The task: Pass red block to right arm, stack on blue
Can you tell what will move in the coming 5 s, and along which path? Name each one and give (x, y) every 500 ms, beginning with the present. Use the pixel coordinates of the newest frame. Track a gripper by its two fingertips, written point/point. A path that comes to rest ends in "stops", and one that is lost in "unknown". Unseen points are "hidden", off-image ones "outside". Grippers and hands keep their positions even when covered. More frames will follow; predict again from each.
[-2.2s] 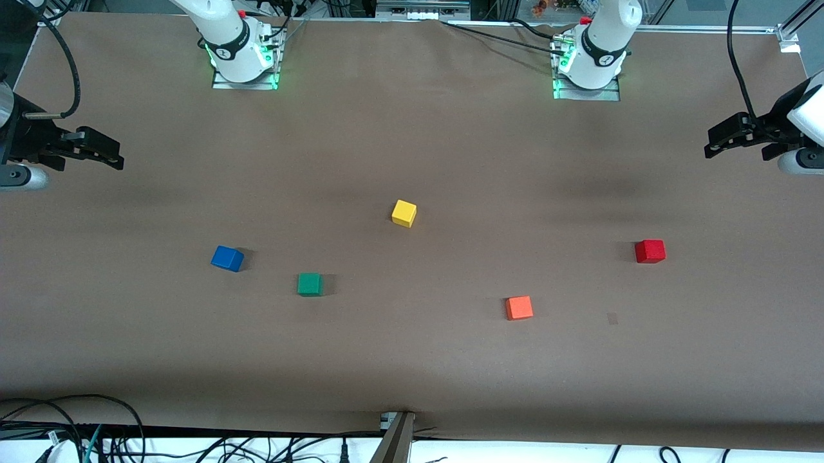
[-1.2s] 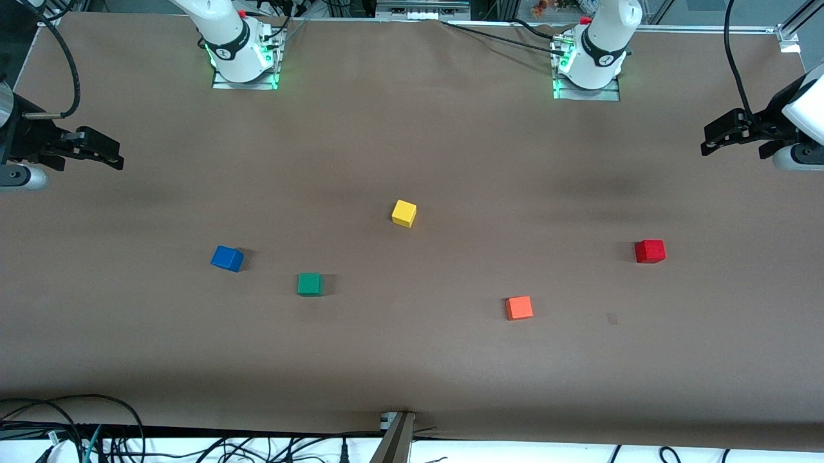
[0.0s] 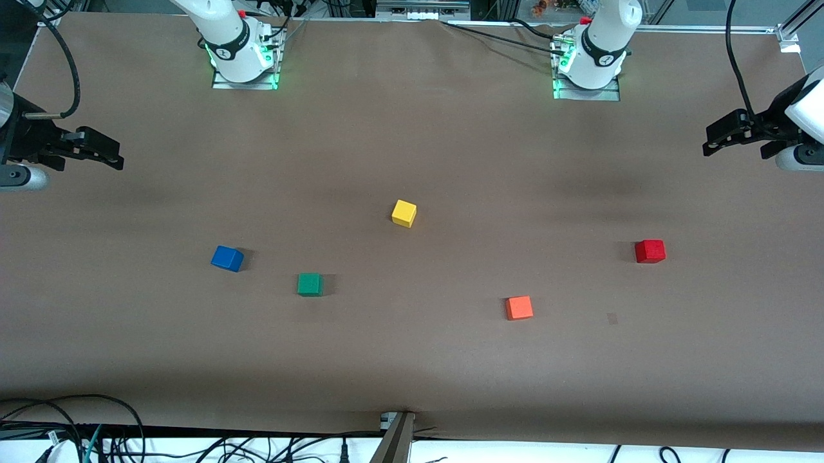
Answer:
robot's left gripper: (706, 150)/(759, 153) (706, 150)/(759, 153) (706, 152)/(758, 154) (705, 153)/(758, 155) (713, 167)/(765, 168) (715, 180)/(768, 180) (712, 188)/(764, 186) (696, 209)/(742, 209) (666, 233)/(703, 234) (637, 242)/(672, 244) (635, 246)/(661, 248)
robot's right gripper: (66, 165)/(119, 165) (66, 165)/(119, 165) (66, 166)/(119, 165) (66, 166)/(119, 165) (65, 166)/(119, 166) (65, 167)/(118, 167) (66, 167)/(119, 167) (66, 167)/(118, 167) (65, 168)/(118, 167) (72, 177)/(124, 176) (79, 182)/(130, 181)

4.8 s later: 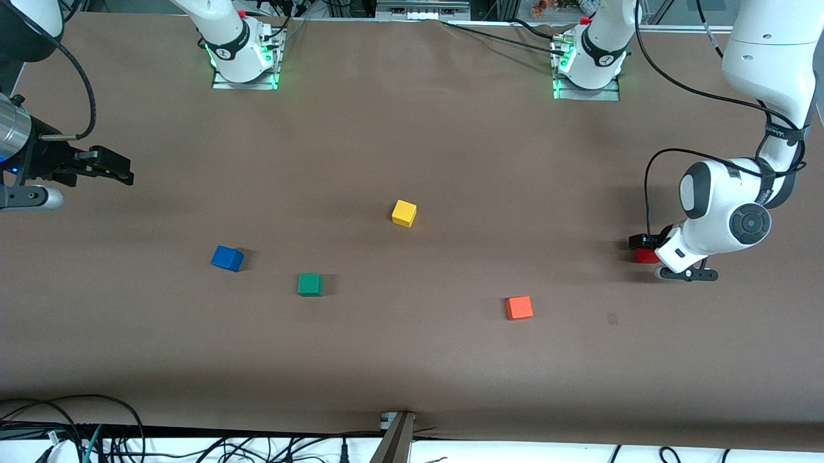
red block: (650, 251) (652, 254) (664, 267) (666, 272) (656, 268) (649, 264) (648, 264) (651, 264) (627, 257) (585, 247) (541, 237)
robot's left gripper: (632, 246)/(666, 247) (639, 250)/(660, 251) (653, 261)/(675, 264) (654, 265)/(677, 269) (643, 259)/(666, 265) (642, 255)/(666, 261) (640, 253)/(663, 264) (647, 249)/(664, 268) (639, 246)/(646, 270) (593, 237)/(591, 263) (542, 221)/(535, 248)
robot's right gripper: (77, 181)/(129, 180) (81, 183)/(132, 182) (90, 189)/(140, 188) (92, 189)/(141, 188) (112, 191)/(157, 188) (174, 200)/(207, 195) (227, 211)/(249, 208) (263, 222)/(276, 223) (298, 232)/(307, 236) (344, 238)/(353, 243) (394, 242)/(401, 251)

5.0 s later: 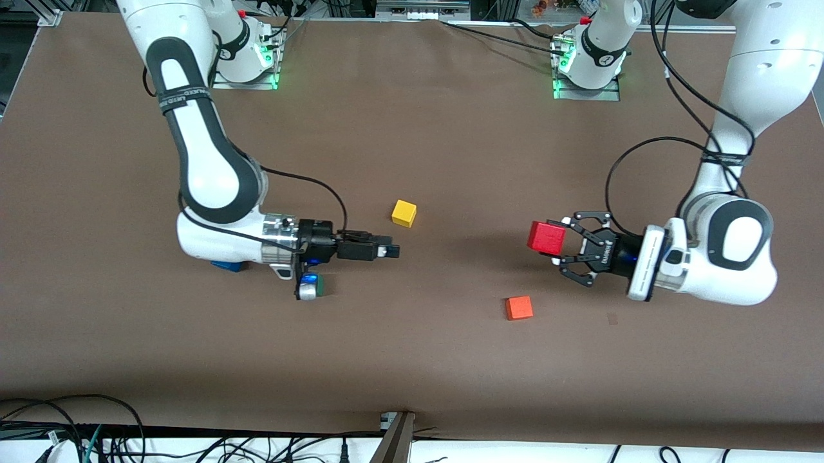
red block: (546, 238) (466, 221) (438, 221) (433, 224) (434, 224) (434, 225) (434, 225) (434, 225) (427, 227) (376, 240) (287, 257)
robot's left gripper: (545, 222)/(538, 249) (464, 205)/(455, 232) (436, 206)/(428, 233) (432, 207)/(425, 234) (433, 208)/(426, 235) (434, 210)/(427, 237) (434, 210)/(427, 237) (435, 210)/(427, 237) (436, 209)/(428, 239) (476, 227)/(468, 274) (591, 233)/(586, 278)
robot's right gripper: (391, 242)/(398, 251) (421, 236)/(426, 247) (417, 226)/(422, 236) (414, 220)/(418, 231) (416, 215)/(421, 226) (421, 210)/(428, 220) (420, 216)/(426, 226) (427, 219)/(432, 225) (427, 220)/(432, 225) (396, 233)/(407, 234) (277, 256)/(297, 254)

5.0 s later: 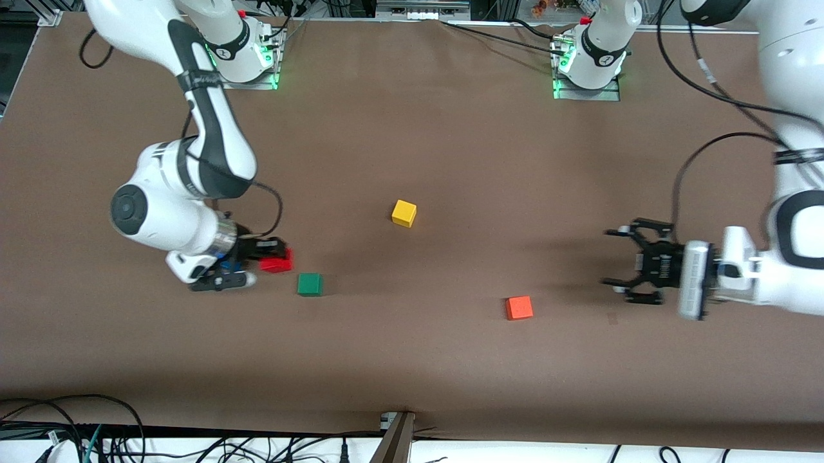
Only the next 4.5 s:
red block: (276, 258) (221, 256) stops
robot's left gripper: (603, 233)/(600, 278) (701, 217)/(719, 262) (731, 173)/(770, 212) (738, 142)/(784, 180) (730, 132)/(782, 164) (689, 129)/(745, 154) (692, 137)/(750, 141) (701, 152)/(756, 153) stops
robot's right gripper: (266, 257)/(286, 255) (207, 253)/(228, 253) (201, 252)/(222, 253) (204, 249)/(225, 250) (198, 250)/(226, 251) (170, 254)/(208, 255) (128, 235)/(171, 237) (102, 210)/(149, 211) (74, 168)/(125, 165) (59, 135)/(113, 130)

